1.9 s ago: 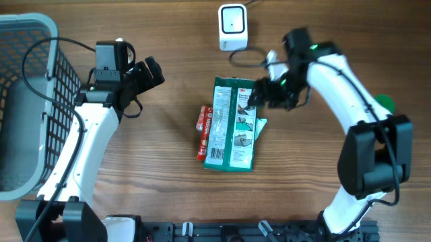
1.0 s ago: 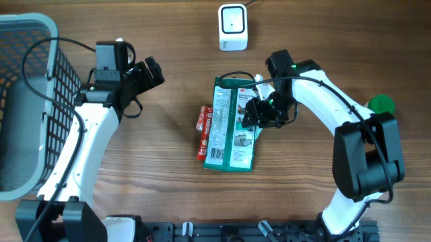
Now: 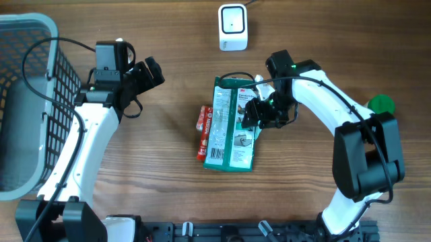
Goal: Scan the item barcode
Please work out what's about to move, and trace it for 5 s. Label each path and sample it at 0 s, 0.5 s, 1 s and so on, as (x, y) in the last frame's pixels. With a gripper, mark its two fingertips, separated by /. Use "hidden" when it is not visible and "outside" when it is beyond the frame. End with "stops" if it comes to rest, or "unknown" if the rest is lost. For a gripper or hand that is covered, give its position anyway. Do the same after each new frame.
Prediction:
green 3M package: (230, 124) (230, 124) (230, 124) (230, 124) (230, 125) (229, 124) (230, 121) (231, 119) (231, 119) (231, 118) (231, 110)
robot's left gripper: (128, 82)/(157, 69) (127, 73)/(157, 59) (157, 84)/(181, 74) (202, 109)/(202, 109) (214, 127)/(214, 127) (214, 127)/(214, 127) (214, 126)/(214, 126) (214, 126)/(214, 126) (206, 108)/(206, 108) (149, 81)/(149, 81) (116, 89)/(133, 77)
robot's right gripper: (243, 126)/(259, 126) (243, 126)/(259, 127) (244, 131)/(260, 132) (241, 130)/(256, 132) (240, 128)/(254, 129) (231, 128)/(239, 129) (229, 125)/(236, 126) (231, 125)/(232, 125) (231, 125)/(231, 125) (231, 124)/(231, 124) (230, 121)/(230, 121)

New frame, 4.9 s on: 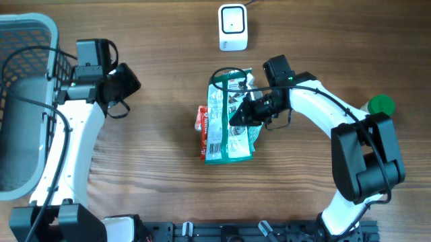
green 3M package: (230, 116) (232, 88) (248, 30) (253, 10) hidden (229, 5) (220, 8) (216, 12) (218, 14) hidden hidden
robot's left gripper: (123, 86)/(133, 80) (108, 94)/(136, 75) stops
robot's right gripper: (230, 123)/(231, 123) (235, 96)/(235, 96) (255, 31)/(255, 31) (233, 4)/(233, 4) outside outside (215, 8)/(215, 8) (212, 18)/(212, 17) (211, 19)/(211, 19) (217, 21)/(217, 20) (285, 46)/(285, 45)

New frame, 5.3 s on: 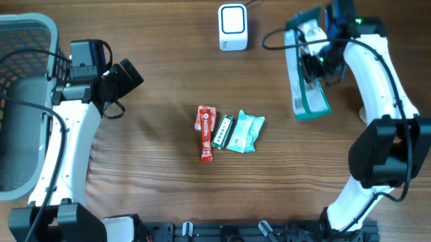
green 3M package: (307, 65) (304, 75) (302, 85) (304, 93) (334, 97) (343, 100) stops
small jar with green lid: (377, 110) (377, 110) (377, 110) (377, 110) (381, 110) hidden hidden (386, 113) stops
robot's right gripper: (306, 78)/(306, 78) (315, 82)/(334, 82) (278, 73)/(278, 73) (277, 95)/(277, 95) (314, 99)/(314, 99) (292, 85)/(309, 89) (257, 119)/(273, 123) (242, 123)/(258, 127) (244, 120)/(250, 122) (252, 143)/(252, 143) (249, 143)/(252, 143)

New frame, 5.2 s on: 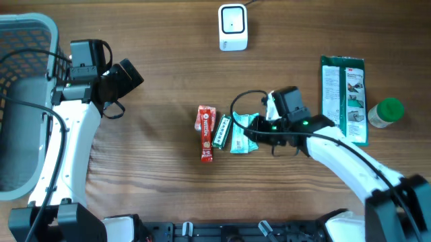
small light teal pouch: (244, 133) (244, 132) (244, 132) (245, 132) (247, 132) (248, 132) (253, 124) (261, 120) stops
robot's right gripper: (245, 132)/(252, 133) (245, 133)/(260, 135) (244, 131)/(254, 132) (247, 124)/(261, 125) (249, 129)/(259, 130) (249, 129)/(259, 130) (256, 128)/(256, 128) (249, 114)/(257, 112) (264, 118)/(277, 125) (263, 121)/(275, 128) (274, 109)/(286, 117)

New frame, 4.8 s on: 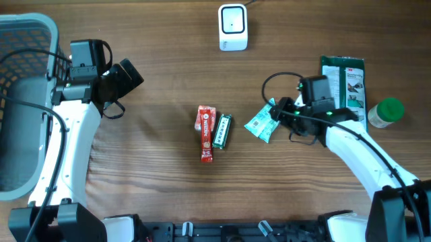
small light teal pouch: (264, 121) (263, 120) (263, 119) (258, 117) (255, 117) (256, 117) (258, 102) (257, 52) (232, 17) (232, 5) (239, 6)
robot's right gripper: (272, 110)/(284, 118) (271, 114)/(282, 122) (270, 114)/(271, 114) (258, 106)/(259, 106) (256, 110)/(256, 110) (256, 111)/(257, 110) (257, 109)/(258, 108) (259, 43)/(260, 42) (223, 14)/(225, 12) (226, 1)/outside outside

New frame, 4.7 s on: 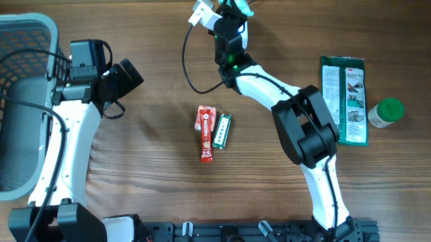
green 3M package: (343, 101) (343, 101) (343, 101) (343, 101) (343, 101) (343, 101) (343, 101) (343, 101) (343, 101) (352, 99) (353, 99)
small light teal pouch: (238, 5) (239, 6) (242, 10) (243, 10) hidden (299, 110) (304, 110) (303, 108) (303, 108) (324, 110) (325, 110)
small jar with green lid: (386, 113) (386, 113) (386, 113) (386, 113) (386, 113) (386, 113) (386, 113) (386, 113) (386, 113) (397, 113) (401, 114)
robot's right gripper: outside outside (237, 8)/(238, 7) outside (275, 74)/(277, 73) (293, 102)/(316, 99) (280, 96)/(310, 95) (271, 76)/(300, 75) (257, 100)/(277, 97) (288, 116)/(312, 115) (240, 110)/(268, 114)

